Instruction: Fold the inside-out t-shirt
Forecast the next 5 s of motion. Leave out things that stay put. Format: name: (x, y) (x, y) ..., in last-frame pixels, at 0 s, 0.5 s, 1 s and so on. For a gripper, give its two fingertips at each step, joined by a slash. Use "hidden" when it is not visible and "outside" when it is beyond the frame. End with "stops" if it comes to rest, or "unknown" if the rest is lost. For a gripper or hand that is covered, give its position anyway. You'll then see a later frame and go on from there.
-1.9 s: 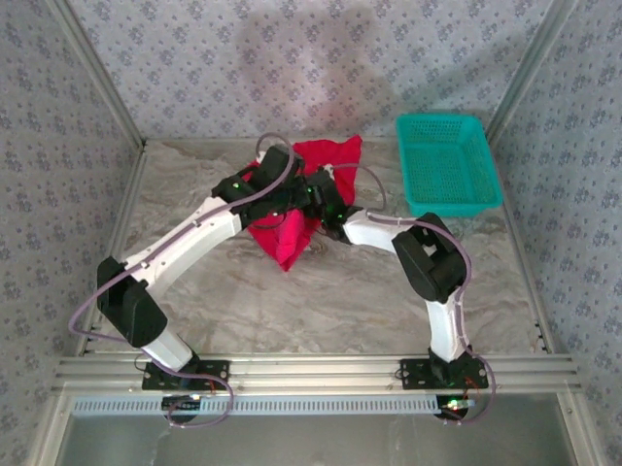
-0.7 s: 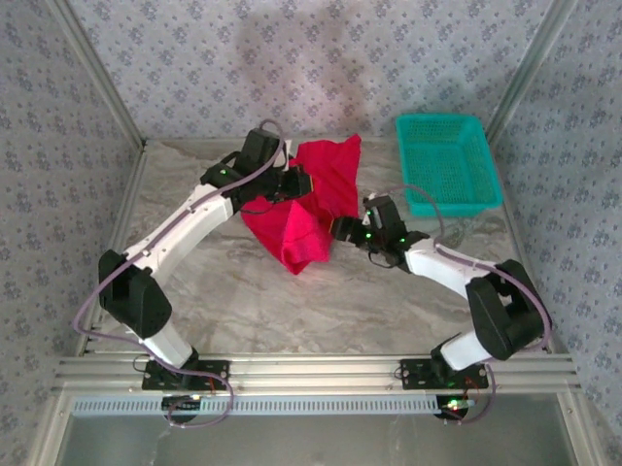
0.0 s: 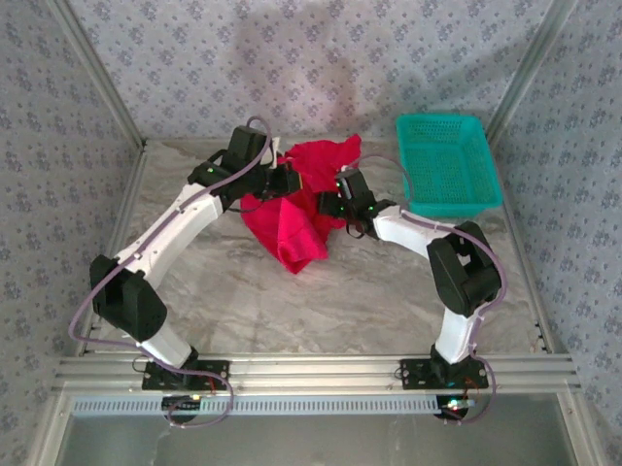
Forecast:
red t-shirt: (302, 200) (301, 199) (321, 200) (341, 201) (341, 201) (331, 196) (325, 186) (317, 190) stops
robot's left gripper: (299, 184)/(299, 184) (291, 183)/(291, 183) (290, 186)/(290, 186) (340, 192)/(340, 192) (340, 190)/(340, 190) (349, 175)/(349, 175) (389, 144)/(389, 144) (338, 155)/(338, 155) (247, 171)/(247, 170) (252, 193)/(252, 193) (261, 159)/(261, 159)
robot's right gripper: (323, 201)/(342, 203) (323, 205)/(340, 205) (344, 192)/(345, 192) (405, 169)/(408, 169) (383, 207)/(386, 208) (332, 207)/(336, 209) (303, 167)/(321, 184) (318, 197)/(318, 197) (333, 176)/(334, 176) (321, 181)/(326, 183) (299, 202)/(318, 204)

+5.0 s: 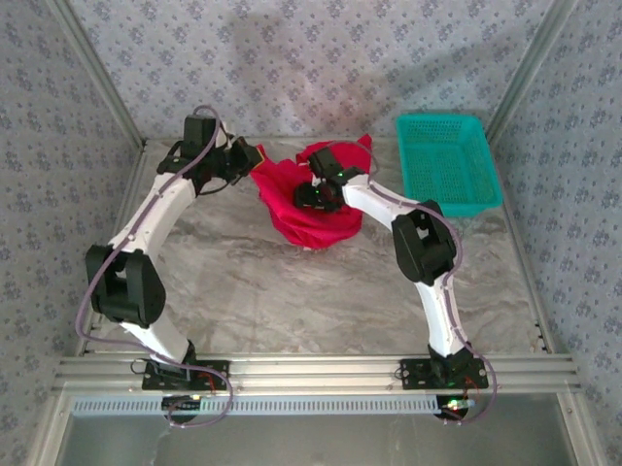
red t-shirt: (315, 194) (308, 189) (301, 190) (315, 215) (326, 231) (323, 218) (316, 187) (309, 155) (311, 159) (315, 162) (315, 163)
robot's left gripper: (261, 160)/(262, 159) (260, 161)/(260, 161) (231, 150)/(231, 150) (237, 180)/(249, 172) (288, 202)/(307, 197) (319, 196)/(324, 195) (310, 148)/(310, 148) (312, 87)/(312, 87) (312, 107)/(312, 107) (314, 108)/(314, 108) (314, 82)/(314, 82)
robot's right gripper: (299, 202)/(318, 204) (299, 196)/(304, 197) (311, 171)/(312, 171) (329, 164)/(330, 164) (326, 175)/(326, 175) (327, 176)/(328, 176) (327, 206)/(345, 214) (313, 251)/(314, 251) (311, 223)/(333, 229) (300, 198)/(301, 198) (288, 254)/(292, 253)

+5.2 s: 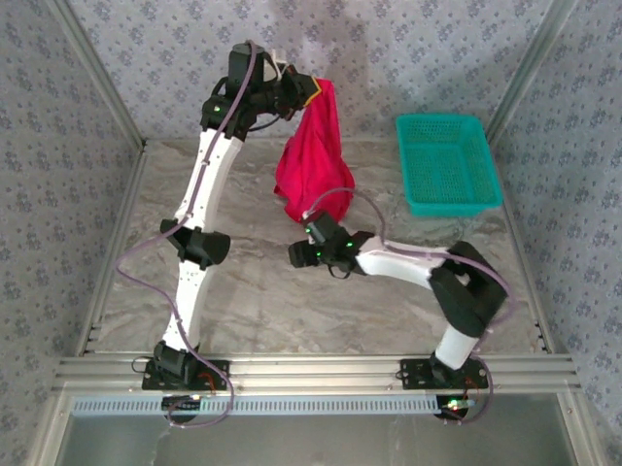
red t-shirt: (315, 162) (316, 174) (317, 186) (312, 190) (306, 189) (307, 206) (310, 226) (312, 234) (312, 235) (311, 209) (302, 216)
robot's left gripper: (318, 89)/(318, 89) (323, 112)/(323, 112) (316, 129)/(316, 129) (301, 134)/(301, 134) (288, 135)/(288, 135) (262, 127)/(262, 127) (245, 186)/(258, 180) (276, 228)/(293, 226) (287, 224)/(287, 224) (272, 124)/(272, 124) (269, 156)/(269, 156)
robot's right gripper: (295, 253)/(314, 248) (337, 196)/(361, 199) (328, 169)/(350, 172) (328, 167)/(349, 169) (327, 172)/(328, 172) (343, 152)/(344, 152) (348, 188)/(349, 188) (343, 189)/(344, 189) (338, 197)/(339, 197) (361, 212)/(361, 212) (329, 202)/(343, 204)

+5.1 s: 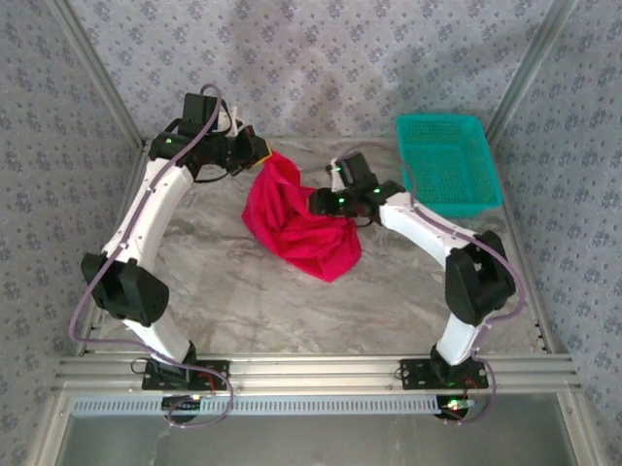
red t-shirt: (300, 220) (297, 217) (296, 210) (289, 220) (291, 230) (295, 232) (299, 227) (294, 216) (335, 232) (332, 232) (330, 232)
robot's left gripper: (270, 154)/(270, 154) (247, 144)/(247, 144) (174, 146)/(174, 146) (200, 175)/(200, 175) (198, 191)/(206, 184) (237, 220)/(254, 210) (246, 230)/(246, 230) (194, 143)/(194, 143) (206, 142)/(217, 135) (257, 209)/(274, 198) (272, 211)/(273, 211)
robot's right gripper: (312, 205)/(326, 207) (297, 221)/(302, 222) (336, 162)/(336, 162) (336, 223)/(337, 223) (319, 229)/(336, 228) (323, 226)/(327, 226) (332, 183)/(332, 183) (332, 168)/(333, 168) (343, 165)/(344, 165) (349, 170)/(349, 170) (356, 175)/(356, 175)

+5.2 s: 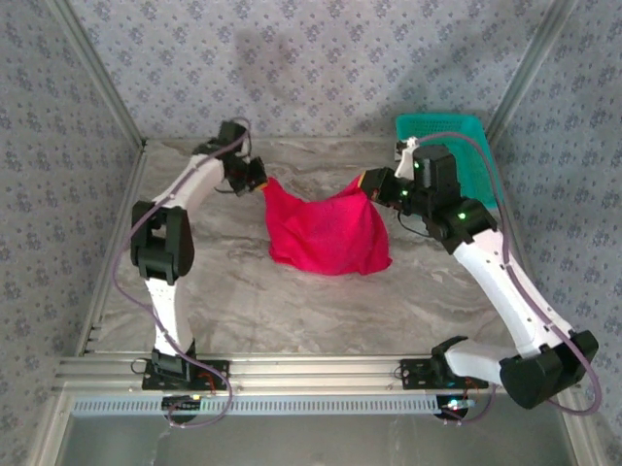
red t-shirt: (328, 232) (275, 131) (311, 217) (318, 221) (318, 220) (323, 217) (332, 222) (341, 228) (350, 230) (359, 228) (354, 225)
robot's left gripper: (263, 184)/(263, 184) (206, 39)/(206, 39) (296, 131)/(296, 131) (258, 171)/(275, 166) (252, 251)/(260, 248) (280, 252)/(290, 247) (282, 233)/(282, 233) (234, 188)/(235, 188) (296, 253)/(311, 248) (314, 263)/(327, 258) (297, 225)/(297, 225)
robot's right gripper: (361, 180)/(362, 180) (337, 218)/(337, 218) (384, 245)/(385, 245) (366, 233)/(387, 241) (350, 258)/(353, 258) (354, 224)/(355, 225) (355, 213)/(356, 214) (370, 190)/(370, 190) (392, 192)/(393, 193) (401, 192)/(402, 192) (405, 192)/(406, 193)

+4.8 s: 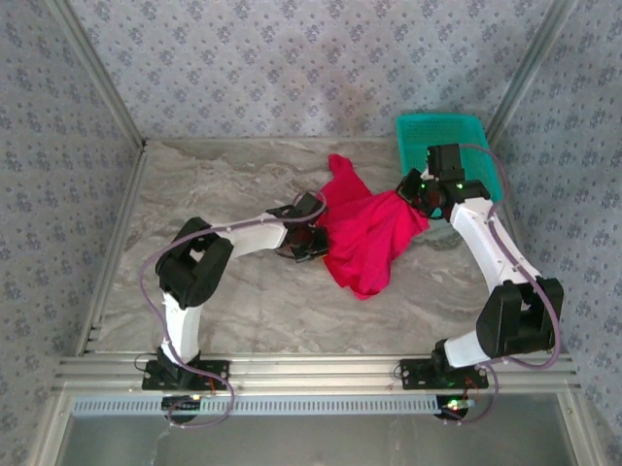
red t-shirt: (364, 227) (338, 223) (313, 223) (298, 238) (304, 252) (312, 252) (311, 248) (308, 244) (307, 243) (303, 241) (293, 237)
robot's left gripper: (323, 253)/(323, 253) (226, 166)/(226, 166) (202, 152)/(202, 152) (223, 174)/(223, 174) (213, 224)/(227, 217) (256, 262)/(269, 255) (222, 196)/(222, 196) (208, 210)/(208, 210) (218, 221)/(218, 221) (205, 217)/(205, 217) (186, 215)/(186, 215)
robot's right gripper: (400, 191)/(401, 192) (403, 188)/(404, 188) (385, 182)/(386, 182) (337, 208)/(342, 210) (355, 222)/(374, 228) (350, 231)/(356, 233) (376, 175)/(377, 175) (385, 167)/(389, 168) (359, 216)/(371, 218) (351, 232)/(352, 232) (373, 212)/(374, 212)

